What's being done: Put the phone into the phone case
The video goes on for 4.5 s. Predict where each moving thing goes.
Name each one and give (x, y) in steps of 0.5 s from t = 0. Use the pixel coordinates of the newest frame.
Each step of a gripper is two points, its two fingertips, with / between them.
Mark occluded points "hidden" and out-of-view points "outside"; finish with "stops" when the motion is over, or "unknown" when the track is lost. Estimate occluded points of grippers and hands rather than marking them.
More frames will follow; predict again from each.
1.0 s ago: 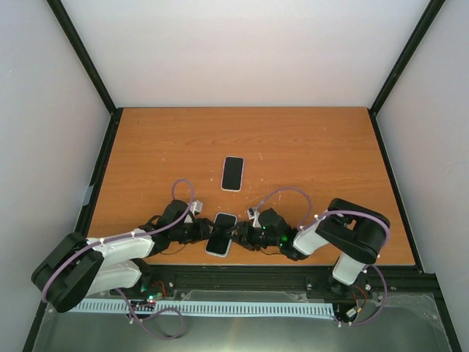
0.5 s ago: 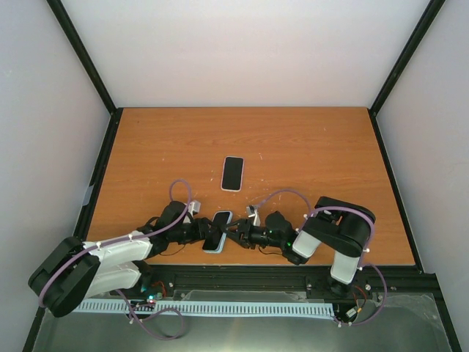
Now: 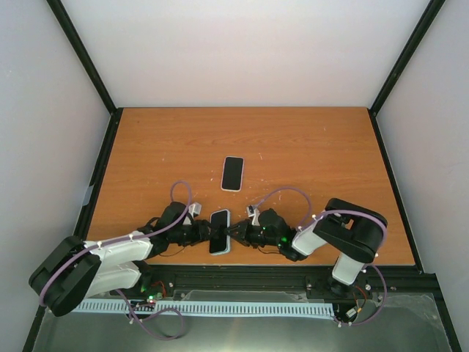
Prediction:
phone in light blue case: (220, 232) (222, 225) (223, 217) (224, 213) (225, 212) (227, 213) (237, 212) (248, 212) (253, 211) (253, 211)
robot's left gripper: (211, 234)/(219, 231) (210, 228)/(219, 223) (213, 227)/(217, 224) (215, 223)/(216, 222) (216, 220)/(216, 219) (213, 219)/(216, 216) (198, 212)/(213, 206) (192, 214)/(209, 207) (178, 197)/(199, 190) (162, 179)/(182, 177)
robot's right gripper: (224, 231)/(226, 233) (232, 229)/(233, 230) (232, 215)/(232, 216) (229, 214)/(231, 219) (227, 227)/(228, 228) (229, 229)/(229, 229) (248, 226)/(249, 227) (251, 219)/(262, 223) (269, 189)/(293, 193) (292, 181)/(316, 186)

